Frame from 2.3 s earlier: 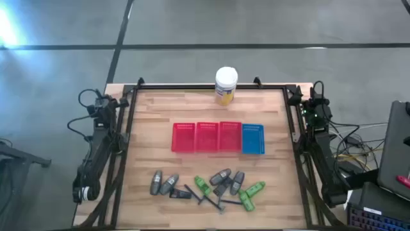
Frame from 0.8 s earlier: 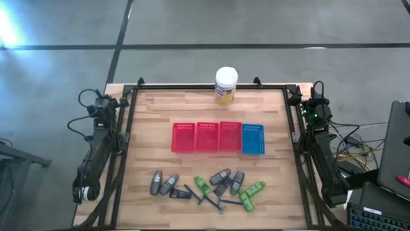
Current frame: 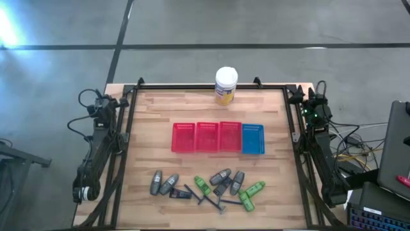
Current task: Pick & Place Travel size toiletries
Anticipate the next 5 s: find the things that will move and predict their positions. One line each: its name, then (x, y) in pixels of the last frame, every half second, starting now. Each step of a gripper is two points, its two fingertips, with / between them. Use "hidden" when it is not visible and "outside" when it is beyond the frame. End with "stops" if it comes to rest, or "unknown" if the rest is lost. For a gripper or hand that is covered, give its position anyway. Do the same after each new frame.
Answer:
robot's right gripper: (300, 86)/(308, 88) (278, 96)/(276, 97) (268, 124)/(269, 124) (251, 138)/(255, 138) (259, 180)/(262, 177) (268, 199)/(267, 191) (260, 191)/(255, 180) (260, 192)/(255, 180) (258, 192)/(254, 183) (262, 186)/(261, 180) (256, 141)/(261, 142)

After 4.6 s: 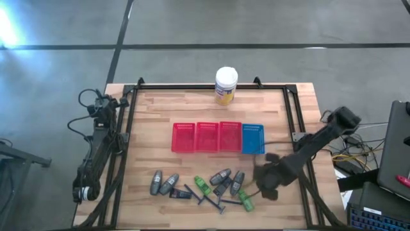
green bottle: (246, 200) (246, 200) (246, 200) (246, 200) (246, 200) (246, 200) (245, 201) hidden (259, 141) stops
robot's right gripper: (264, 180)/(265, 175) (256, 139)/(261, 139) (249, 141)/(256, 141) (245, 151)/(254, 148) (243, 197)/(252, 189) (241, 203)/(250, 198) (248, 200)/(252, 196) (259, 168)/(263, 168) (257, 141)/(261, 141) (250, 140)/(259, 139) (245, 169)/(244, 157)

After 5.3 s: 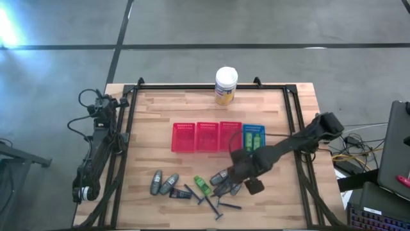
robot's left gripper: (108, 98)/(111, 97) (108, 98)/(111, 97) (126, 85)/(128, 85) (141, 88)/(142, 88) (148, 106)/(150, 107) (159, 138)/(161, 139) (152, 160)/(155, 161) (148, 174)/(161, 177) (147, 179)/(162, 183) (152, 182)/(160, 184) (173, 144)/(181, 145)
robot's right gripper: (244, 182)/(238, 169) (241, 184)/(235, 173) (244, 183)/(238, 171) (248, 179)/(243, 167) (257, 175)/(250, 162) (262, 171)/(255, 159) (265, 168)/(259, 156) (269, 167)/(262, 153) stops

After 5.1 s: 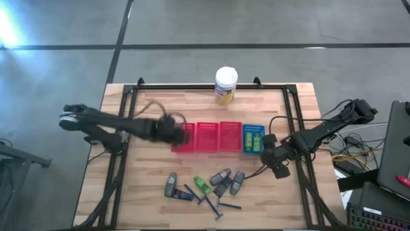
gray roll-on deodorant: (170, 185) (170, 185) (170, 185) (173, 173) (175, 161) (177, 149) (178, 144) (180, 140) stops
robot's left gripper: (174, 135)/(182, 135) (178, 134)/(186, 136) (175, 147)/(188, 152) (162, 181)/(177, 185) (167, 184)/(176, 188) (173, 150)/(182, 151) (177, 132)/(187, 134) (185, 144)/(198, 152) (195, 163)/(203, 176) (185, 175)/(194, 188) (183, 178)/(193, 189)
robot's right gripper: (268, 166)/(263, 154) (268, 167)/(263, 153) (268, 167)/(263, 153) (268, 167)/(263, 153) (268, 166)/(263, 153) (267, 167)/(263, 153) (267, 167)/(262, 153) (264, 171)/(258, 158) (256, 182)/(247, 168) (246, 186)/(236, 178) (244, 186)/(233, 177)

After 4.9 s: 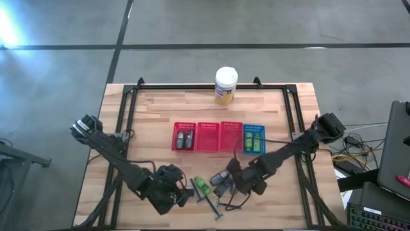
gray roll-on deodorant: (237, 183) (236, 183) (234, 177) (226, 160) (219, 152) (219, 153) (218, 154) (218, 155) (217, 155) hidden hidden
robot's left gripper: (183, 178)/(193, 189) (183, 177)/(193, 189) (184, 176)/(193, 190) (204, 152)/(206, 169) (213, 144)/(213, 160) (220, 147)/(219, 159) (223, 147)/(222, 159) (224, 148)/(223, 160) (223, 148)/(223, 158) (213, 142)/(214, 151) (200, 128)/(203, 136)
robot's right gripper: (243, 185)/(233, 177) (244, 186)/(234, 178) (245, 179)/(240, 173) (229, 165)/(228, 158) (225, 160)/(225, 154) (225, 162)/(224, 157) (223, 163)/(222, 158) (222, 163)/(220, 158) (221, 163)/(220, 158) (232, 155)/(232, 145) (243, 135)/(247, 122)

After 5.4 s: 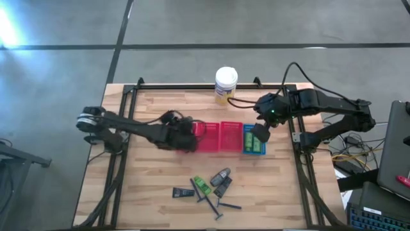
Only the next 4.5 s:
gray roll-on deodorant: (220, 177) (220, 177) (220, 177) (220, 177) (220, 177) (219, 176) (217, 172) (217, 170) stops
dark squeeze tube: (222, 187) (222, 187) (222, 187) (222, 187) (222, 187) (223, 184) (224, 176) (226, 174) stops
robot's left gripper: (183, 120)/(188, 126) (179, 128)/(186, 130) (177, 131)/(186, 133) (193, 148)/(197, 158) (180, 167)/(185, 177) (177, 170)/(183, 179) (178, 169)/(183, 178) (178, 166)/(184, 175) stops
robot's right gripper: (251, 131)/(257, 120) (249, 132)/(255, 119) (250, 132)/(255, 120) (248, 148)/(247, 134) (234, 170)/(229, 159) (228, 181)/(222, 170) (227, 179)/(221, 170) (220, 178)/(215, 167) (219, 173)/(215, 162) (222, 172)/(217, 161)

